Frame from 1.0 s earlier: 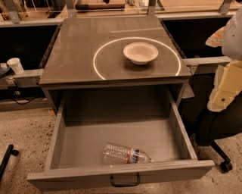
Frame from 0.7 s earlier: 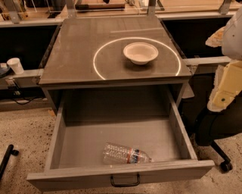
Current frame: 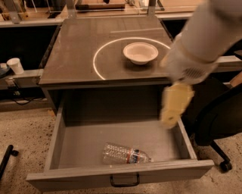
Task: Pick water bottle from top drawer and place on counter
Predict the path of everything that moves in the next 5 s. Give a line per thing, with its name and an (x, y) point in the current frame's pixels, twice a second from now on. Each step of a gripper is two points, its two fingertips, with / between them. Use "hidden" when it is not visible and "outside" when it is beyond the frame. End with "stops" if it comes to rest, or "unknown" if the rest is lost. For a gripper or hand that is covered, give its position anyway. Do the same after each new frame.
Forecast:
clear plastic water bottle: (127, 155) (127, 155) (127, 155) (127, 155) (127, 155) (127, 155) (127, 155) (128, 153) (130, 147) (133, 140) (135, 133)
robot gripper with yellow fingers: (168, 126)/(162, 65) (135, 158)/(135, 99) (126, 167)/(129, 109) (126, 163)/(129, 112) (125, 158)/(127, 116) (123, 151)/(125, 119) (121, 152)/(122, 121) (120, 154)/(122, 127) (119, 157)/(121, 139) (121, 148)/(121, 132) (124, 139)/(121, 124)

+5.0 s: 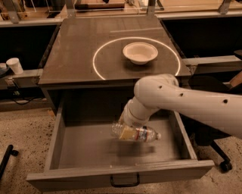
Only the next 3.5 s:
clear plastic water bottle: (135, 133) (135, 111) (135, 90) (121, 60) (111, 58) (92, 55) (77, 55) (74, 56)
robot gripper with yellow fingers: (124, 139)/(121, 124) (123, 119)/(120, 104) (123, 99)/(119, 84) (110, 68)/(107, 55) (100, 66)/(98, 52) (82, 63)/(79, 50) (68, 64)/(65, 52) (66, 65)/(63, 52)

